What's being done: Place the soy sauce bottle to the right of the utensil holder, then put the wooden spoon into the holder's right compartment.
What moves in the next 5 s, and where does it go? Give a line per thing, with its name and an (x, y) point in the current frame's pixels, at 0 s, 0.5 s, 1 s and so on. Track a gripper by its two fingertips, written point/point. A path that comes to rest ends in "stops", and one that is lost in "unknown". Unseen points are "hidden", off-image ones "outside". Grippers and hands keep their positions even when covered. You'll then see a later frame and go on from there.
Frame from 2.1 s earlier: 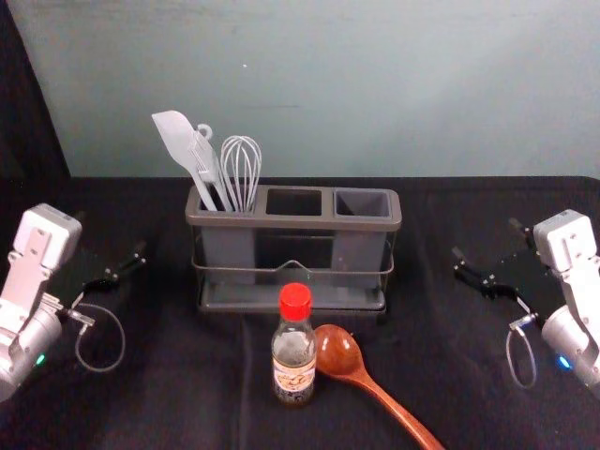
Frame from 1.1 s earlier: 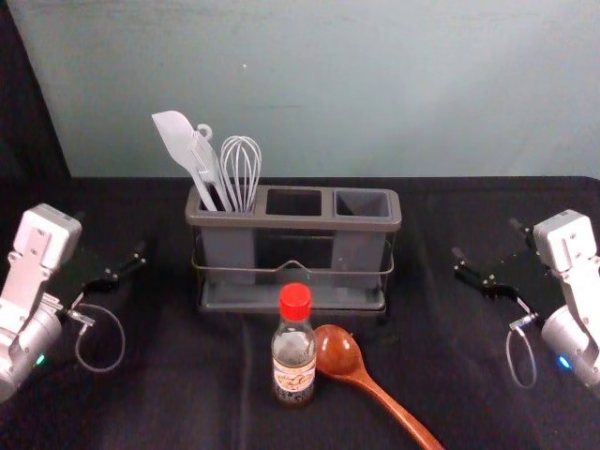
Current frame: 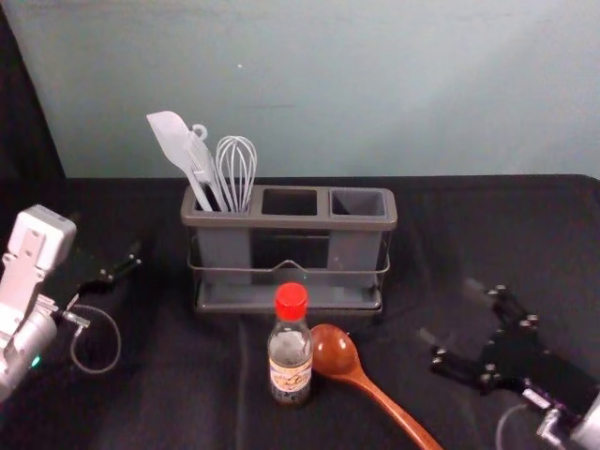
soy sauce bottle with red cap: (293, 347) (293, 347) (293, 347) (293, 347) (293, 347) (292, 350) (343, 329) (408, 303) (472, 277) (444, 249) (428, 244)
robot's right gripper: (422, 336)/(466, 287) (326, 358)/(357, 298) (277, 350)/(307, 288) (269, 341)/(300, 281) (272, 332)/(295, 288) (279, 322)/(291, 299) (300, 316)/(313, 292) (459, 297)/(476, 279) (472, 239)/(489, 225) (438, 207)/(455, 195) (422, 206)/(438, 194)

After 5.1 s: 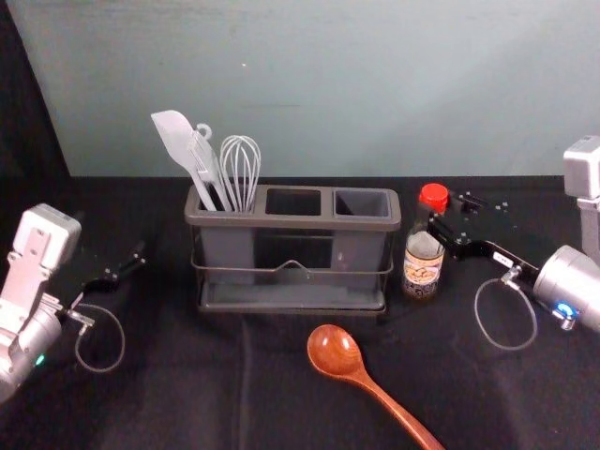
robot's right gripper: (421, 207)/(437, 195) (418, 209)/(434, 198) (420, 210)/(436, 198) (416, 214)/(437, 199) (407, 220)/(447, 192) (407, 220)/(449, 191) (414, 219)/(458, 188) (456, 208)/(503, 174) (413, 280)/(446, 224) (361, 380)/(386, 326) (348, 387)/(371, 334)

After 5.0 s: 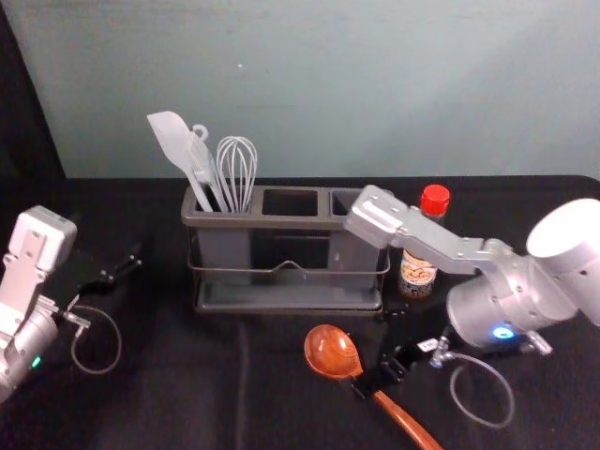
robot's right gripper: (348, 387)/(371, 334) (327, 378)/(352, 330) (314, 377)/(343, 333) (316, 373)/(345, 330) (311, 376)/(341, 332) (308, 376)/(337, 332) (308, 376)/(337, 333) (308, 376)/(337, 333) (309, 374)/(335, 335) (310, 373)/(334, 336) (314, 372)/(340, 335)

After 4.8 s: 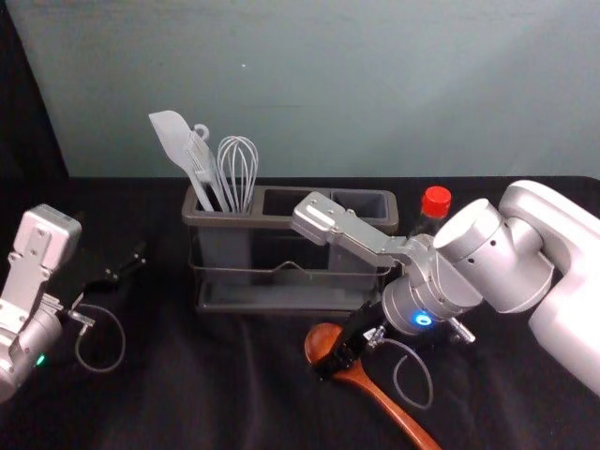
wooden spoon: (361, 379) (368, 377) (371, 360) (369, 312) (372, 236) (375, 163) (370, 106) (355, 86) (347, 99) (353, 129) (359, 159)
robot's right gripper: (310, 373)/(335, 336) (321, 373)/(348, 338) (324, 355)/(352, 318) (324, 297)/(356, 256) (326, 223)/(365, 176) (337, 148)/(381, 96) (331, 84)/(378, 34) (314, 65)/(357, 18) (305, 78)/(346, 36) (314, 106)/(353, 65) (331, 139)/(367, 100)

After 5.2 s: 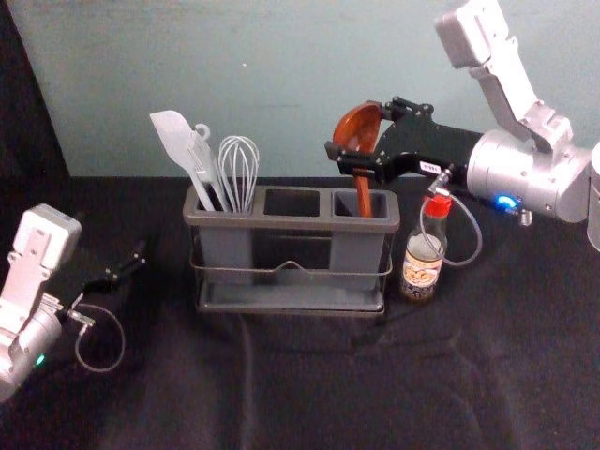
wooden spoon: (360, 170) (355, 179) (350, 188) (345, 198) stops
robot's right gripper: (329, 150)/(365, 111) (330, 168)/(365, 130) (332, 172)/(367, 134) (329, 175)/(371, 129) (330, 173)/(373, 128) (359, 185)/(412, 138) (381, 226)/(447, 180) (411, 278)/(481, 253) (408, 300)/(473, 285) stops

